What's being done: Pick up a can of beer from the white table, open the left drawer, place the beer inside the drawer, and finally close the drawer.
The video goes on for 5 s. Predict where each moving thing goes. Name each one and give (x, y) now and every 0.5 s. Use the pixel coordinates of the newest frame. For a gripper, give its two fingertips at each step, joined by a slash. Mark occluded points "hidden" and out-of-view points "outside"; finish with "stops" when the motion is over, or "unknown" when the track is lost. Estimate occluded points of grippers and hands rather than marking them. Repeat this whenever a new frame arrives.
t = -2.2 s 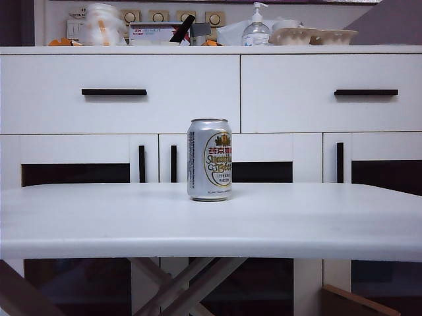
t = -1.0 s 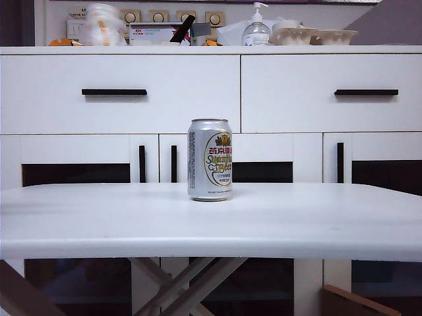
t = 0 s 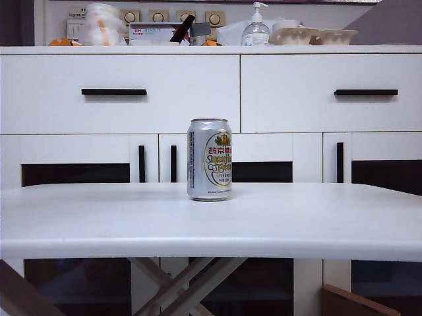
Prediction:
silver beer can: (210, 159) (210, 159) (210, 159) (209, 160) (207, 160) (207, 160) (208, 159) (214, 136) (232, 85) (264, 27) (291, 9)
right gripper: outside (262, 29)/(300, 51) (224, 76)/(263, 91) (195, 102)/(233, 113) (175, 131)/(212, 140) (177, 148)/(207, 154) (178, 157)/(203, 161) (184, 137)/(208, 142) (201, 84)/(223, 92) (220, 29)/(241, 41) outside

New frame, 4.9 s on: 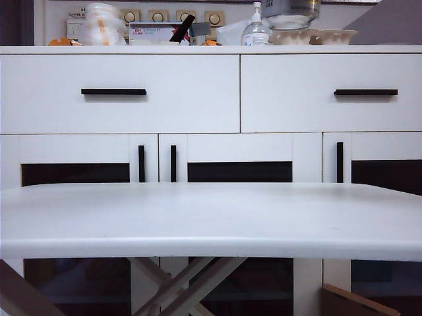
left gripper: outside (87, 0)/(73, 20) (82, 35)/(81, 60) (104, 37)/(105, 78) (117, 60)/(117, 98) (122, 71)/(122, 107) (119, 72)/(120, 107) (116, 79)/(116, 108) (114, 85)/(114, 102) (115, 88)/(115, 94) (116, 88)/(116, 94)

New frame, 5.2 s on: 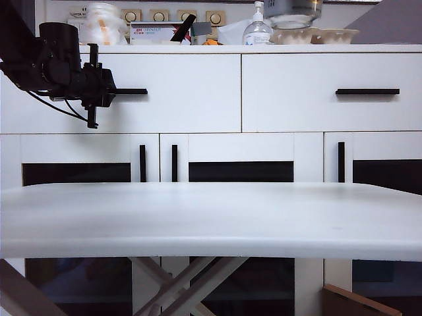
silver beer can: (293, 9) (296, 9) (296, 9) (296, 8) (298, 8) (299, 9) (300, 6) (302, 3) stops
white drawer with black handle: (120, 94) (119, 92) (121, 89) (122, 87) (122, 82) (122, 77) (123, 71) (124, 66) (125, 63) stops
left gripper: (116, 88)/(116, 94) (112, 86)/(112, 93) (108, 83)/(108, 90) (105, 80)/(105, 87) (95, 75)/(95, 83) (83, 68)/(83, 78) (71, 61)/(71, 71) (57, 53)/(56, 65) (47, 48)/(46, 60) (41, 45)/(41, 57) (34, 13)/(35, 64)

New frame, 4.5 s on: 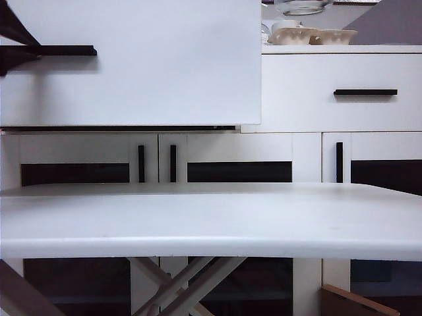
left gripper: (41, 45)/(40, 57) (34, 11)/(35, 64) (24, 1)/(26, 58) (19, 2)/(17, 60) (24, 5)/(11, 74) outside outside outside outside outside outside

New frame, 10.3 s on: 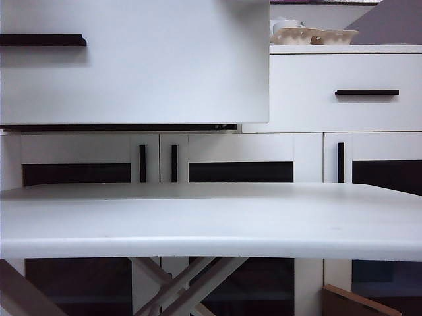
white drawer with black handle: (129, 59) (129, 59) (128, 59) (127, 60) (126, 61) (126, 62) (125, 63) (124, 65) (123, 69) (123, 74) (122, 77)
left gripper: outside outside outside outside (11, 16)/(16, 16) (21, 26)/(25, 26) (2, 34)/(6, 34) (16, 36)/(21, 36) (34, 46)/(39, 46) (50, 55)/(55, 55) (59, 65)/(63, 65)
right gripper: outside outside (202, 10)/(207, 12) (189, 23)/(195, 24) (196, 22)/(202, 23) (210, 18)/(216, 19) (212, 22)/(217, 23) (197, 31)/(202, 31) (209, 42)/(215, 43) (209, 48)/(215, 49) (194, 55)/(199, 55)

